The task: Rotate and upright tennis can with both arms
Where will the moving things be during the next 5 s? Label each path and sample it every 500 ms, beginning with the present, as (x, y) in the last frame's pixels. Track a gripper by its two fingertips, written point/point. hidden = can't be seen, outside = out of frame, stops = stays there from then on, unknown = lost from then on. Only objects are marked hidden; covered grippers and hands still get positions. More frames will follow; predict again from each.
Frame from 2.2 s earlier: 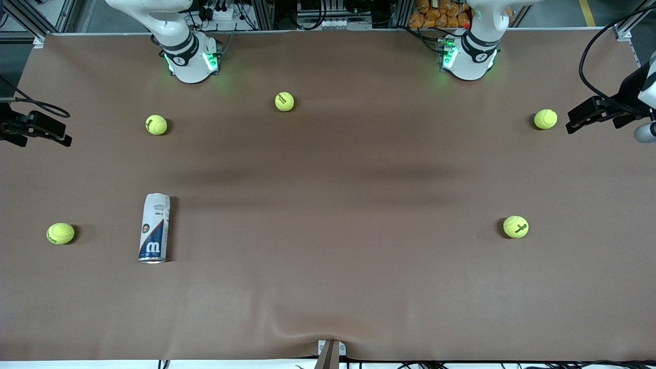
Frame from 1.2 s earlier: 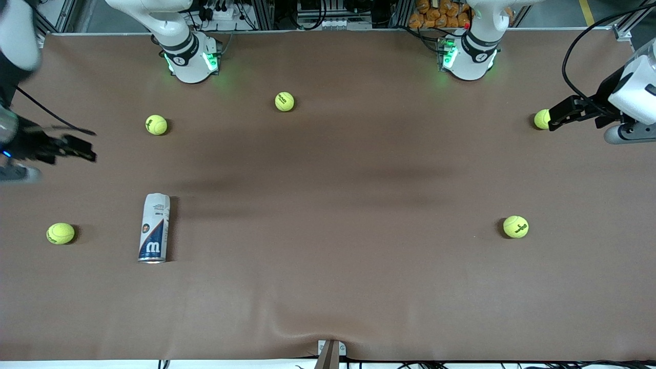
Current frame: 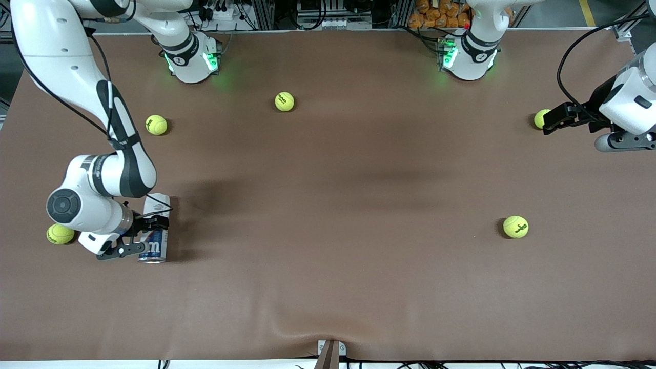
tennis ball can: (155, 228) (154, 229) (153, 230) (157, 231) (179, 229) (200, 227) (243, 222) (281, 215) (304, 205) (314, 198) (318, 199)
robot's right gripper: (136, 233)/(164, 227) (140, 234)/(168, 228) (143, 234)/(165, 229) (141, 238)/(161, 234) (131, 231)/(154, 225) (189, 234)/(209, 223) (240, 231)/(259, 217) (270, 226)/(288, 209) (306, 213)/(314, 193) (324, 206)/(325, 186) (318, 210)/(319, 189)

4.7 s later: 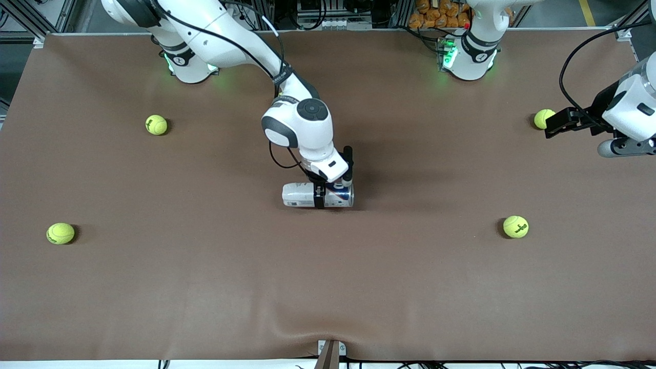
tennis ball can: (318, 195) (318, 200) (318, 200) (318, 199) (318, 193) (318, 180) stops
robot's left gripper: (548, 135)/(590, 132) (544, 138)/(586, 135) (541, 142)/(582, 140) (533, 151)/(573, 149) (496, 164)/(529, 158) (452, 167)/(478, 161) (429, 167)/(449, 159) (396, 175)/(410, 161) (386, 179)/(395, 164) (385, 181)/(393, 166) (383, 181)/(389, 167)
robot's right gripper: (321, 208)/(323, 188) (317, 212)/(319, 190) (319, 213)/(320, 190) (319, 212)/(324, 189) (315, 199)/(325, 175) (295, 212)/(312, 188) (251, 232)/(274, 210) (209, 231)/(238, 213) (154, 211)/(189, 201) (101, 171)/(140, 168) (61, 147)/(100, 144)

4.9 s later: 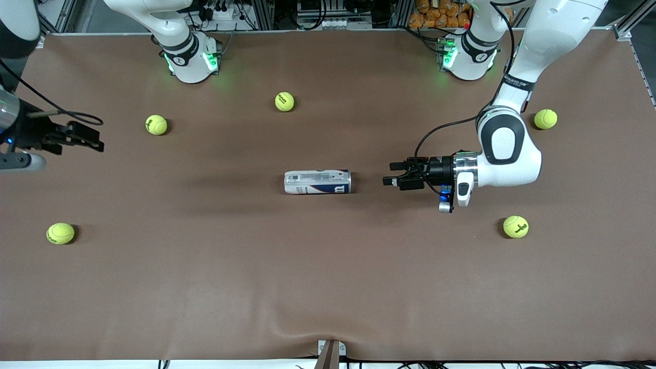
tennis ball can: (318, 182) (318, 184) (318, 186) (318, 186) (318, 186) (318, 186) (318, 188) (318, 199) (321, 204) (329, 197) (336, 188)
robot's left gripper: (383, 181)/(389, 167) (382, 180)/(387, 170) (372, 185)/(375, 178) (359, 187)/(362, 182) (350, 189)/(352, 186) (344, 187)/(347, 185) (337, 185)/(338, 185) (337, 201)/(337, 201) (334, 207)/(335, 207) (338, 204)/(338, 203) (336, 189)/(337, 188)
robot's right gripper: (63, 151)/(102, 149) (50, 124)/(89, 124) (29, 124)/(72, 126) (24, 133)/(65, 135) (30, 136)/(71, 136) stops

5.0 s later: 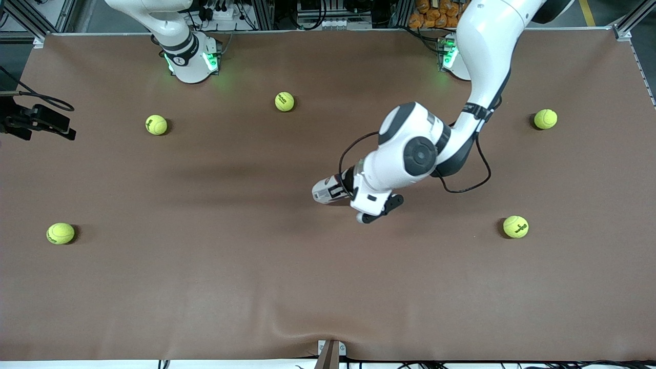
tennis ball can: (336, 188) (330, 189) (320, 195) (312, 198) (313, 195) stops
robot's left gripper: (336, 189)/(337, 188) (332, 184)/(333, 184) (314, 185)/(315, 185) (305, 191)/(306, 191) (311, 186)/(312, 186) (311, 185)/(313, 185) (303, 184)/(322, 180) (293, 183)/(324, 177) (292, 183)/(325, 177) (343, 191)/(378, 179) (451, 196)/(486, 182)

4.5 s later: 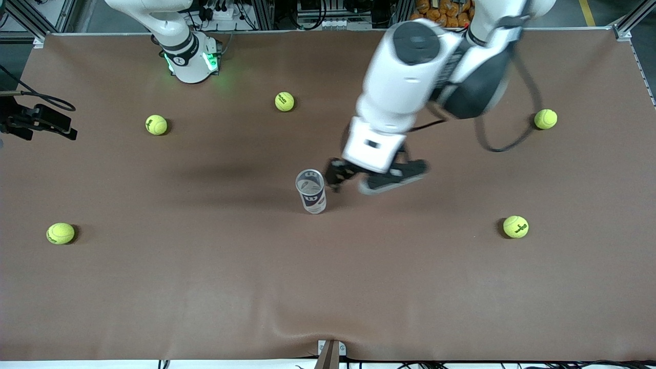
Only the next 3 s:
robot's left gripper: (335, 189)/(370, 178) (442, 196)/(478, 181) (514, 191)/(554, 177) (550, 179)/(592, 166) (560, 159)/(602, 147) (576, 146)/(618, 138) (562, 145)/(605, 138)

